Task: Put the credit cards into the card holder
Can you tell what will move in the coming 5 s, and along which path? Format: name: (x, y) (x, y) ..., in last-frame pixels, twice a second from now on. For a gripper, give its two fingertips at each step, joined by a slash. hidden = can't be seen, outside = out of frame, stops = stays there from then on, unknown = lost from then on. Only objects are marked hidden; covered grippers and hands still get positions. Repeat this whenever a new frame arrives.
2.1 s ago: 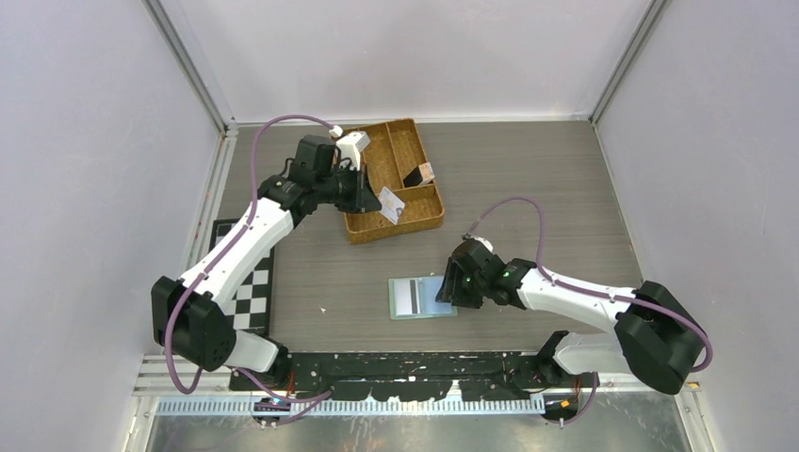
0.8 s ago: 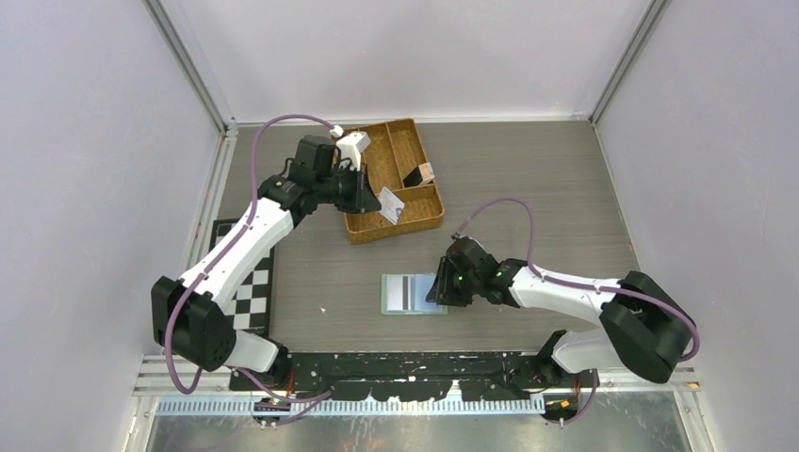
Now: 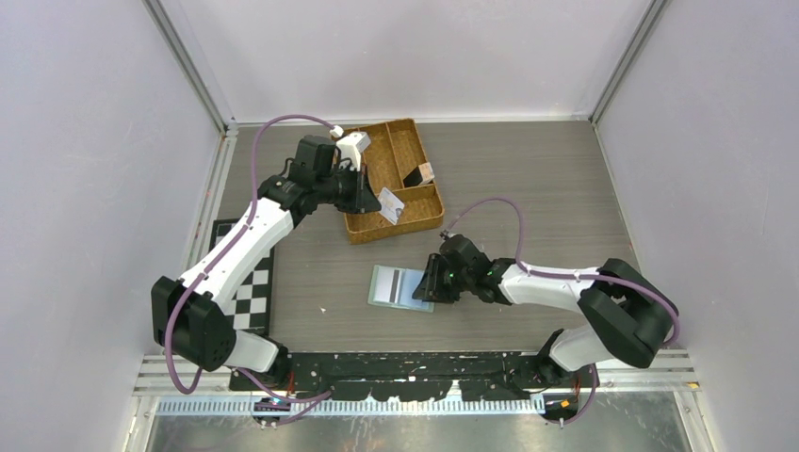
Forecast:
white credit card: (391, 206) (391, 206) (391, 206) (391, 206) (391, 206) (391, 206) (391, 206) (390, 206) (383, 203) (381, 204) (400, 223)
robot's left gripper: (379, 206)/(380, 206) (379, 206)/(380, 206) (380, 206)/(380, 206) (380, 206)/(380, 206) (380, 206)/(380, 206) (380, 206)/(380, 206) (380, 206)/(380, 206) (380, 206)/(380, 206) (374, 204)/(374, 205) (366, 201)/(367, 201) (390, 224)/(390, 224)
robot's right gripper: (414, 296)/(422, 298) (403, 288)/(412, 290) (405, 286)/(416, 289) (414, 289)/(427, 292) (409, 287)/(419, 290) (406, 285)/(415, 287) (402, 283)/(409, 284) (395, 277)/(400, 279) (377, 272)/(383, 272) (374, 269)/(395, 269) (434, 239)/(453, 238)

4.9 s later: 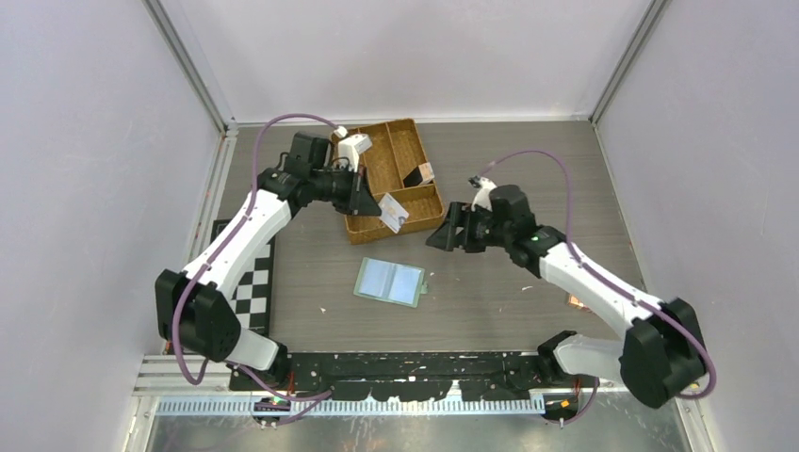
white credit card: (392, 212) (420, 250) (421, 260) (412, 287) (402, 288) (399, 285) (395, 281) stops
robot's left gripper: (381, 212)/(382, 212) (405, 244)/(405, 245) (405, 244)/(409, 248) (367, 261)/(387, 265) (359, 265)/(378, 265) (355, 269)/(373, 269) (357, 275)/(369, 276) (359, 276)/(365, 276) (361, 276)/(365, 277) (365, 279)/(370, 279) (363, 276)/(375, 277)
robot's right gripper: (427, 243)/(448, 243) (429, 242)/(438, 239) (422, 253)/(422, 253) (414, 286)/(414, 286) (403, 283)/(404, 283) (400, 281)/(400, 281) (397, 278)/(397, 278) (393, 274)/(393, 274) (389, 274)/(389, 275) (392, 274)/(397, 277) (403, 275)/(415, 279)

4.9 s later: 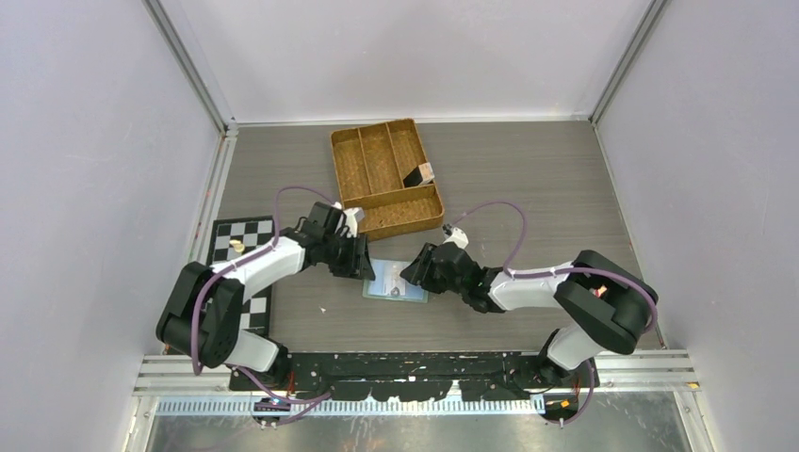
robot's right gripper: (402, 274)/(413, 278) (396, 279)/(407, 282) (387, 280)/(397, 282) (392, 277)/(412, 279) (415, 271)/(431, 274) (422, 284)/(433, 285) (423, 283)/(431, 284) (422, 283)/(429, 284) (412, 281)/(418, 282) (421, 280)/(429, 282) (423, 282)/(430, 283)

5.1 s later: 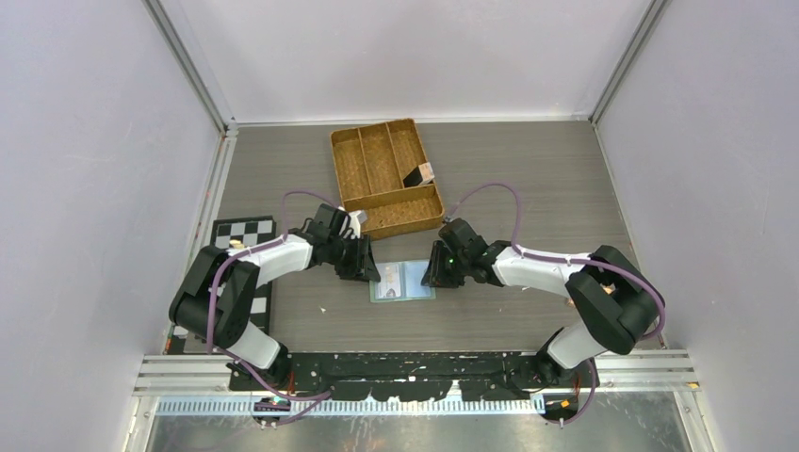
robot's right gripper: (423, 282)/(430, 284) (415, 281)/(421, 282) (400, 278)/(406, 280) (389, 278)/(394, 279) (383, 275)/(390, 276) (412, 279)/(427, 279) (417, 280)/(431, 281) (419, 282)/(429, 282) (420, 282)/(425, 282) (406, 280)/(410, 280) (393, 277)/(397, 278)

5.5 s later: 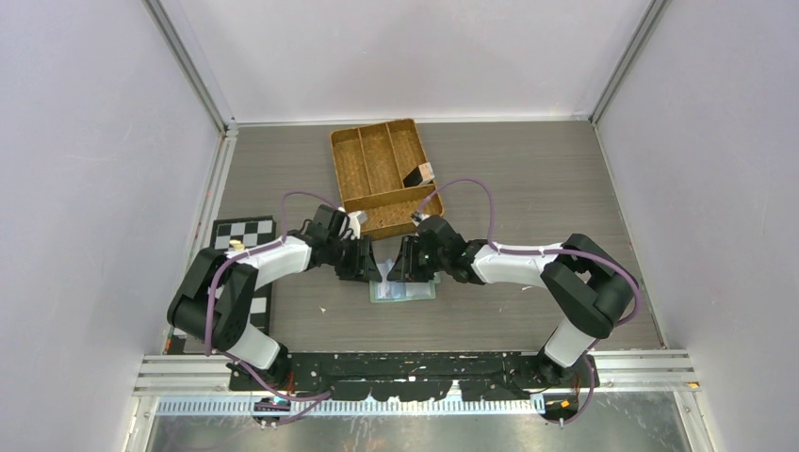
robot's left gripper: (369, 280)/(381, 278) (362, 276)/(375, 275) (362, 274)/(375, 273) (363, 274)/(376, 272) (371, 268)/(385, 266) (380, 269)/(393, 266) (381, 269)/(395, 267) (378, 266)/(391, 264) (358, 273)/(375, 271) (363, 232)/(384, 229) (398, 184)/(416, 180)
robot's right gripper: (388, 278)/(397, 279) (390, 279)/(399, 280) (395, 280)/(396, 281) (395, 276)/(395, 276) (397, 278)/(397, 278) (396, 281)/(397, 281) (397, 281)/(397, 281) (405, 281)/(405, 281) (427, 280)/(439, 282) (450, 235)/(474, 241) (443, 198)/(458, 204)

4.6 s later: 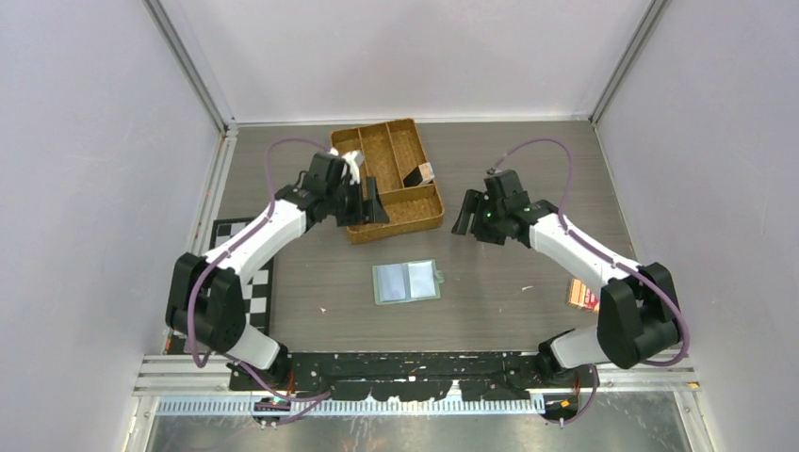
black and tan credit cards: (419, 175) (419, 175) (418, 176) (419, 191) stops
robot's left gripper: (367, 222)/(388, 219) (400, 182)/(418, 178) (402, 191)/(420, 186) (405, 186)/(423, 182) (417, 188)/(434, 186) (420, 190)/(436, 188) (421, 192)/(436, 190) (424, 191)/(438, 189) (427, 190)/(439, 188) (420, 192)/(438, 191) (415, 193)/(439, 194)
robot's right gripper: (454, 231)/(477, 238) (441, 195)/(454, 200) (435, 203)/(438, 204) (427, 223)/(429, 223) stops

